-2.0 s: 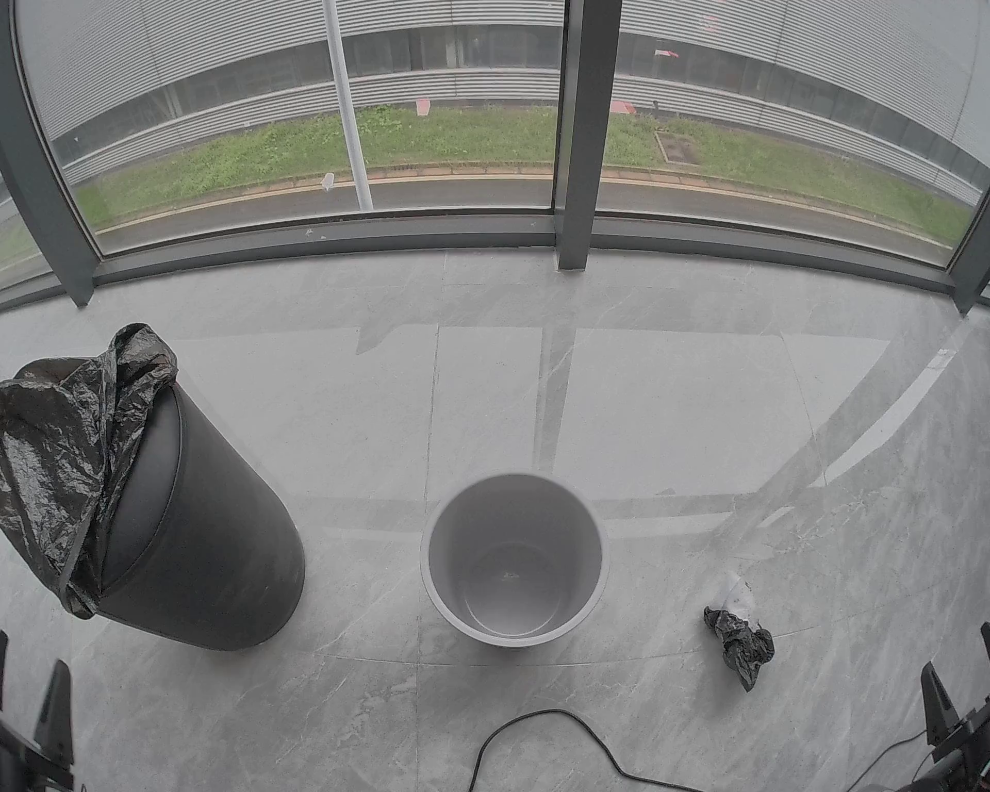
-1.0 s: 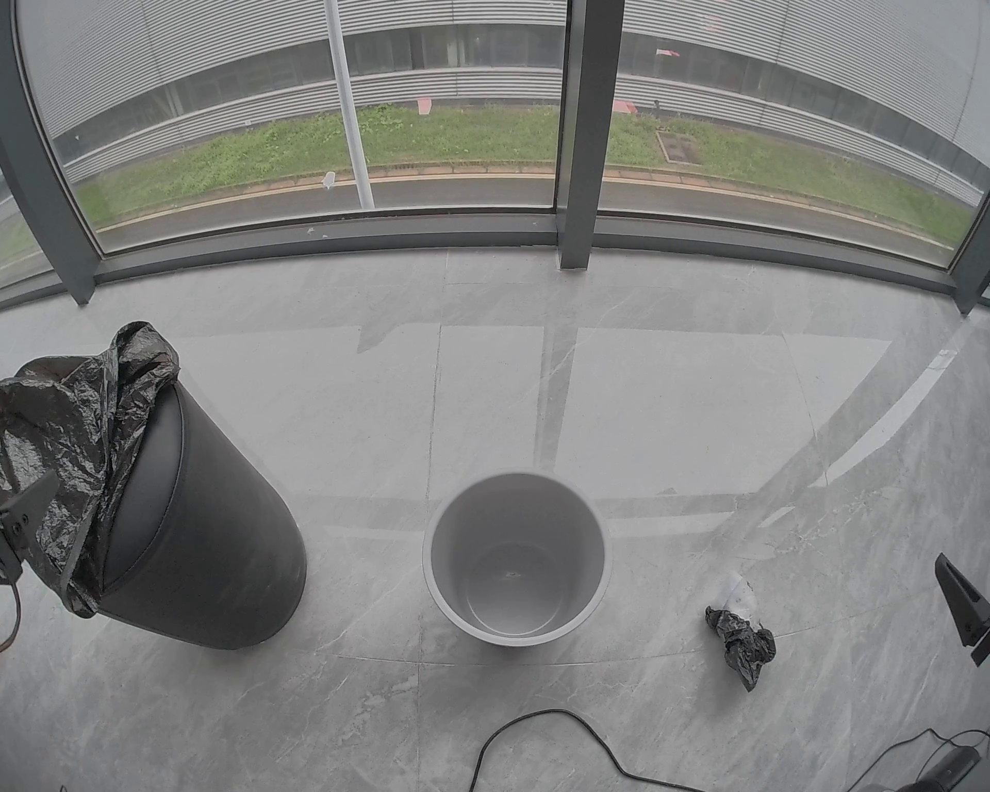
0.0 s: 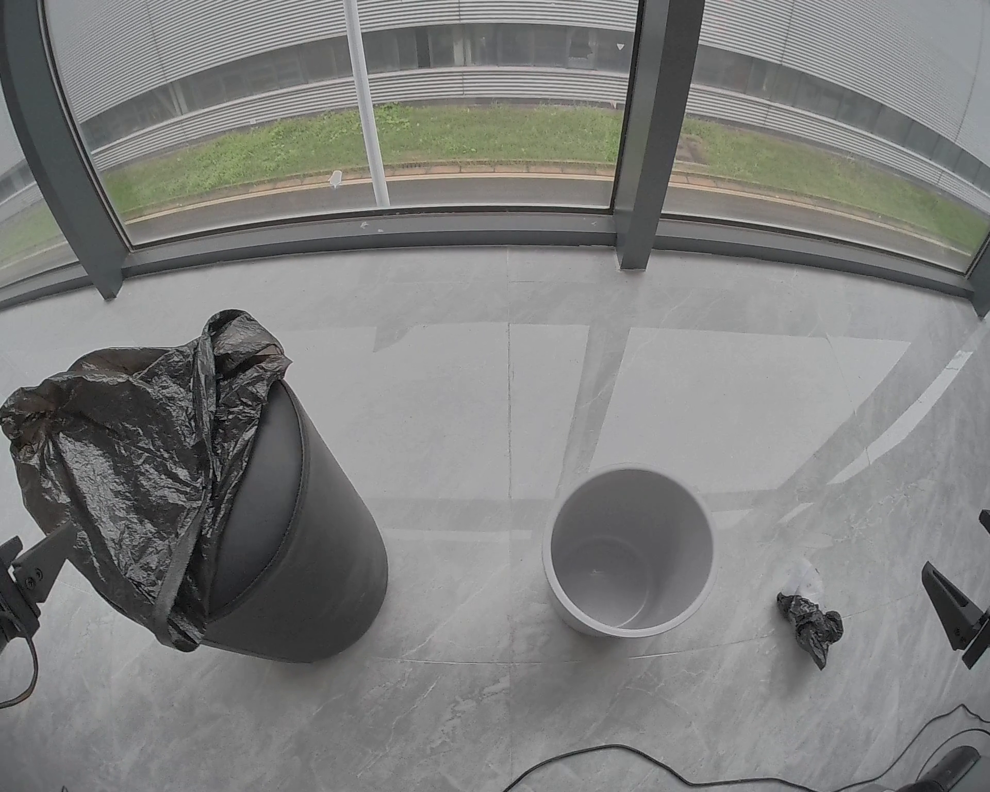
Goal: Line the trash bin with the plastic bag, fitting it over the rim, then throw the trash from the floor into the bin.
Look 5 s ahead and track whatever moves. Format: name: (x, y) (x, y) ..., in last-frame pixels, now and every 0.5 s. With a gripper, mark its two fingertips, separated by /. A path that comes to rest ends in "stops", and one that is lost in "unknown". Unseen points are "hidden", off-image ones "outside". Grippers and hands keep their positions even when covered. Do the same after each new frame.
black plastic bag: (139, 464) (149, 467) (159, 470) (167, 472) (167, 472) (170, 469) (201, 432) (200, 438) (198, 438) stops
light grey trash bin: (628, 554) (640, 555) (652, 557) (662, 558) stops
robot's left gripper: (23, 541)/(73, 528) (107, 594)/(156, 631) (172, 590)/(238, 652) (199, 573)/(263, 627) (205, 574)/(258, 613) (222, 585)/(226, 587) (188, 406)/(191, 408) (194, 462)/(197, 465) (203, 535)/(268, 598) (235, 515)/(299, 564) (259, 526)/(268, 532)
robot's right gripper: (935, 562)/(987, 513) (913, 526)/(963, 467) (823, 434)/(878, 374) (810, 450)/(868, 388) (816, 457)/(873, 394) (824, 467)/(880, 403) (813, 433)/(870, 373) (650, 264)/(727, 223) (637, 346)/(715, 291) (669, 349)/(745, 294) (706, 364)/(777, 308)

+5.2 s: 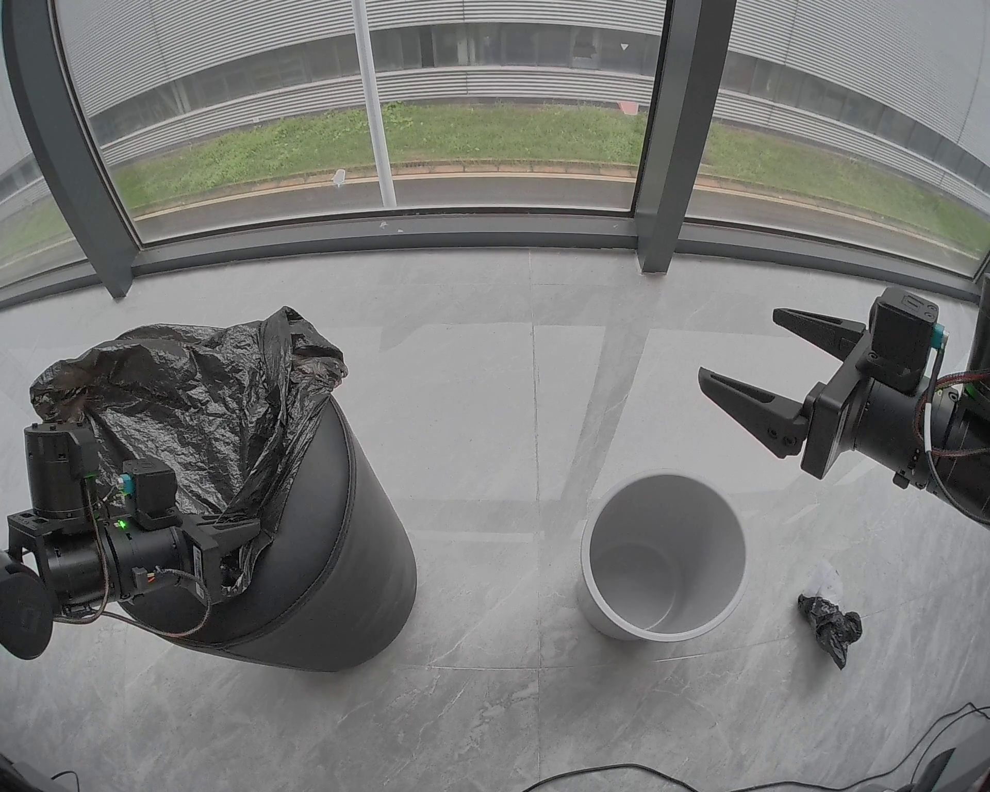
black plastic bag: (195, 428) (201, 413) (216, 407) (221, 451) (209, 483) (222, 442) (246, 393) (257, 375) (267, 382) (284, 389) (304, 395)
robot's left gripper: (255, 528)/(259, 531) (215, 458)/(219, 461) (216, 327)/(220, 330) (128, 517)/(131, 521) (105, 436)/(109, 441) (138, 346)/(142, 351) (176, 281)/(180, 286) (196, 279)/(200, 284) (205, 264)/(209, 268) (222, 245)/(226, 249) (234, 250)/(238, 254)
robot's right gripper: (711, 367)/(782, 311) (694, 348)/(766, 296) (585, 305)/(658, 259) (524, 327)/(592, 275) (478, 469)/(519, 391) (439, 526)/(474, 443) (395, 516)/(434, 439) (367, 468)/(411, 404) (349, 474)/(392, 414) (357, 486)/(400, 423) (389, 449)/(391, 447)

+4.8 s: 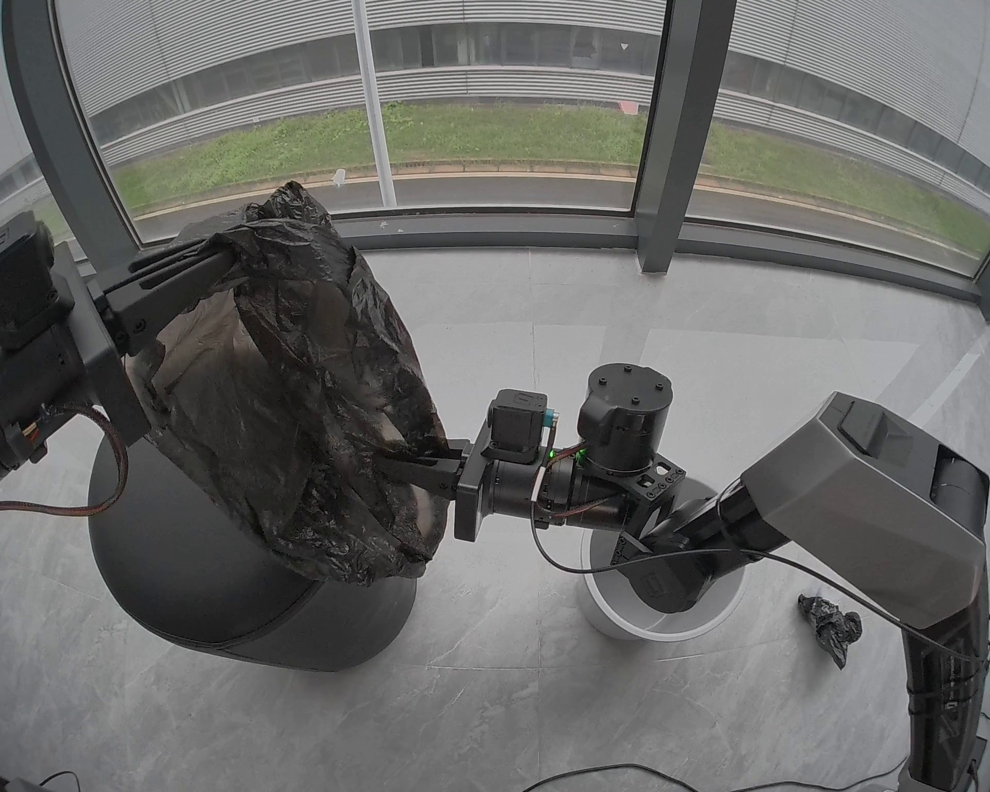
black plastic bag: (294, 393) (320, 399) (407, 391) (463, 434) (520, 476) (565, 517) (569, 550) (562, 586) (567, 613) (571, 614) (574, 605)
light grey trash bin: (662, 558) (662, 558) (662, 558) hidden hidden hidden hidden hidden hidden hidden (565, 565)
robot's left gripper: (232, 250)/(236, 254) (236, 255)/(241, 259) (267, 284)/(271, 286) (327, 332)/(331, 334) (377, 390)/(380, 392) (386, 422)/(389, 424) (394, 493)/(397, 496) (410, 553)/(413, 556) (444, 573)/(446, 576) (476, 601)/(478, 603) (473, 551)/(475, 553)
robot's right gripper: (379, 453)/(386, 444) (407, 449)/(409, 446) (525, 420)/(526, 417) (668, 435)/(671, 433) (727, 434)/(730, 431) (727, 476)/(730, 472) (709, 531)/(712, 528) (683, 586)/(685, 583) (667, 624)/(669, 621) (695, 654)/(696, 652) (653, 609)/(654, 608)

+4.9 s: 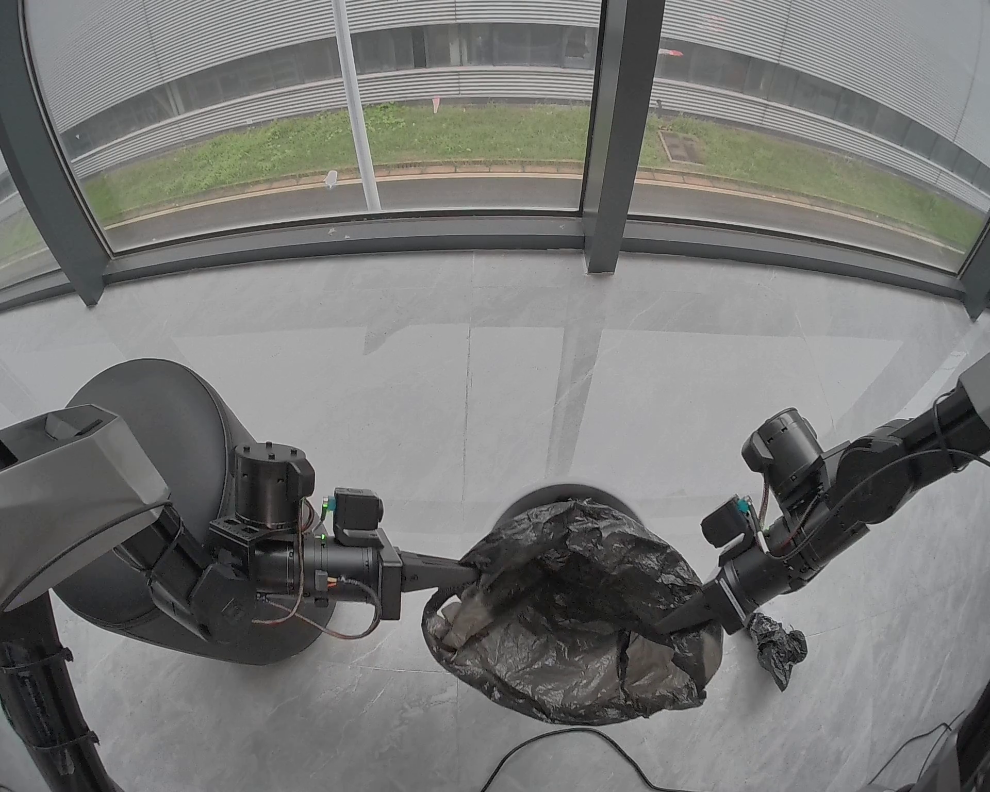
black plastic bag: (574, 609) (575, 588) (576, 567) (578, 551) (582, 555) (584, 560) (580, 563) (578, 552) stops
robot's left gripper: (474, 574)/(476, 576) (505, 520)/(507, 521) (503, 504)/(505, 505) (511, 524)/(514, 526) (509, 504)/(512, 505) (510, 525)/(513, 525) (505, 541)/(508, 543) (506, 517)/(508, 519) (507, 516)/(509, 517) (504, 521)/(506, 522) (495, 520)/(498, 521)
robot's right gripper: (662, 624)/(664, 622) (651, 584)/(653, 583) (643, 535)/(644, 533) (646, 545)/(648, 543) (668, 559)/(670, 557) (669, 565)/(671, 563) (651, 545)/(653, 543) (653, 528)/(654, 526) (644, 545)/(684, 497) (662, 533)/(705, 487) (638, 531)/(681, 479)

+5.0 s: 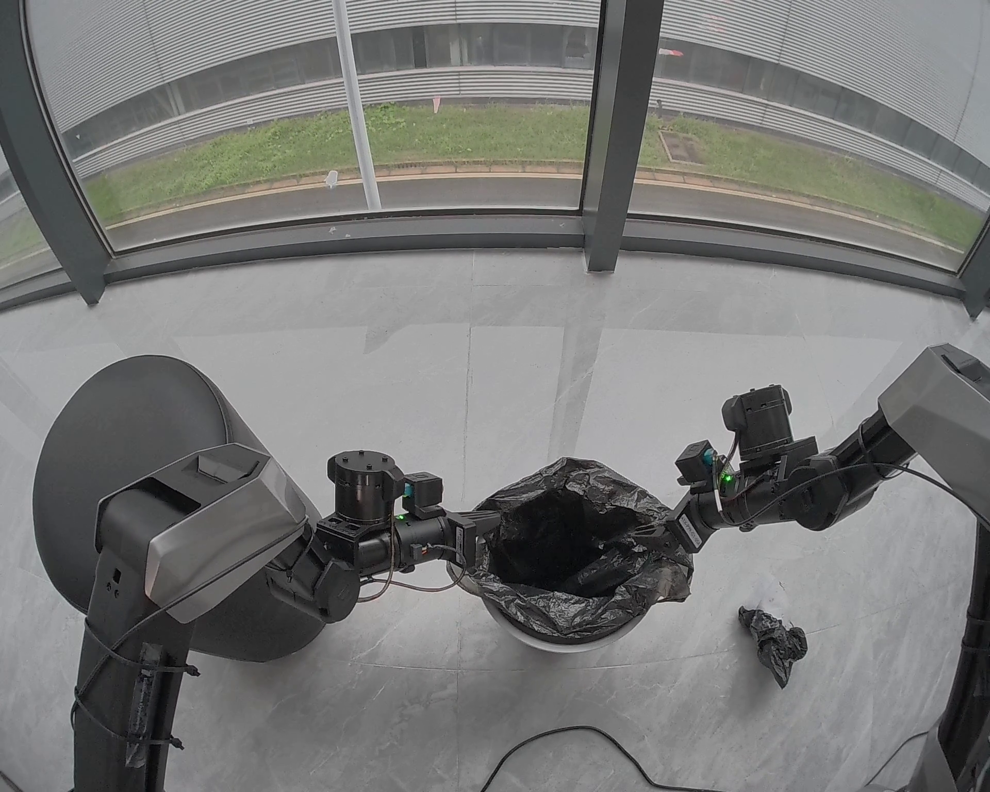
robot's left gripper: (495, 520)/(498, 521) (467, 502)/(469, 503) (472, 537)/(475, 538) (462, 545)/(465, 546) (468, 530)/(471, 532) (467, 526)/(470, 527) (465, 524)/(468, 526) (464, 522)/(467, 524) (465, 523)/(468, 524) (465, 524)/(468, 525) (505, 541)/(508, 542)
robot's right gripper: (638, 531)/(681, 479) (636, 563)/(678, 508) (654, 615)/(693, 559) (659, 612)/(696, 552) (607, 580)/(642, 513) (603, 617)/(622, 543) (603, 613)/(620, 542) (617, 603)/(617, 600) (633, 647)/(633, 644) (622, 697)/(625, 625) (660, 627)/(674, 556)

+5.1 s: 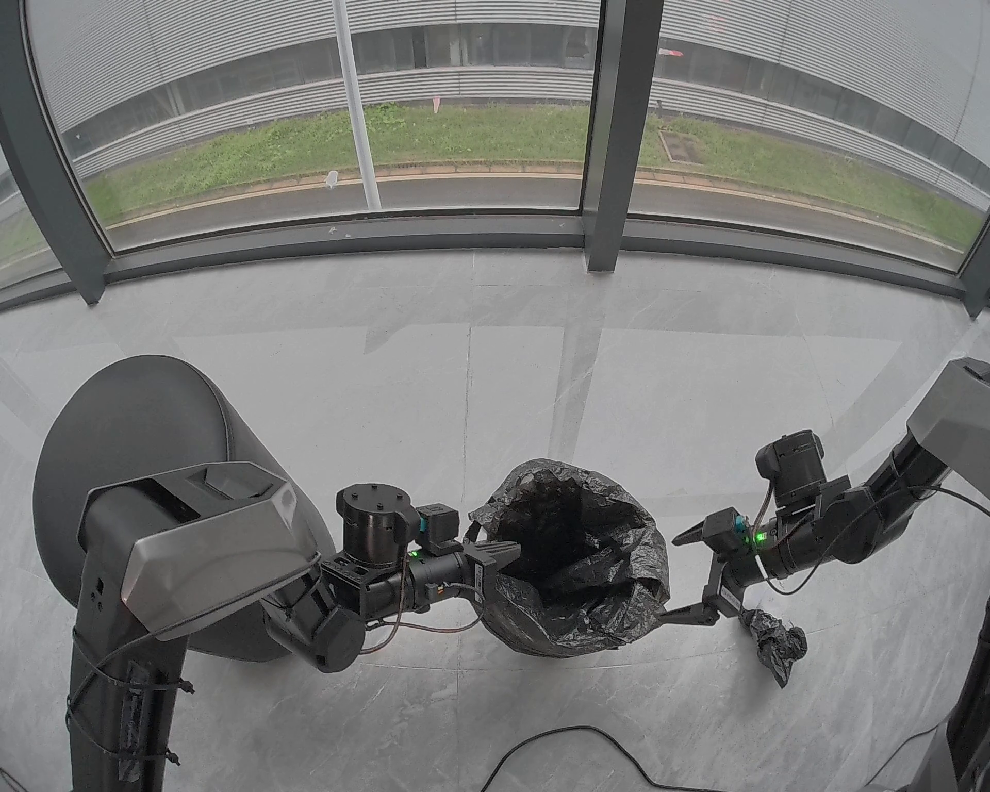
robot's left gripper: (514, 551)/(517, 552) (515, 592)/(518, 594) (502, 610)/(505, 612) (483, 620)/(486, 621) (467, 608)/(471, 609) (472, 607)/(475, 608) (489, 612)/(492, 613) (494, 618)/(497, 620) (481, 620)/(484, 621) (467, 590)/(471, 591) (448, 564)/(451, 565)
robot's right gripper: (660, 612)/(676, 541) (634, 579)/(660, 513) (657, 591)/(683, 530) (678, 588)/(706, 530) (659, 570)/(690, 514) (662, 558)/(695, 503) (676, 585)/(708, 529) (664, 606)/(695, 552) (663, 625)/(693, 574) (744, 573)/(780, 530) (806, 550)/(836, 512)

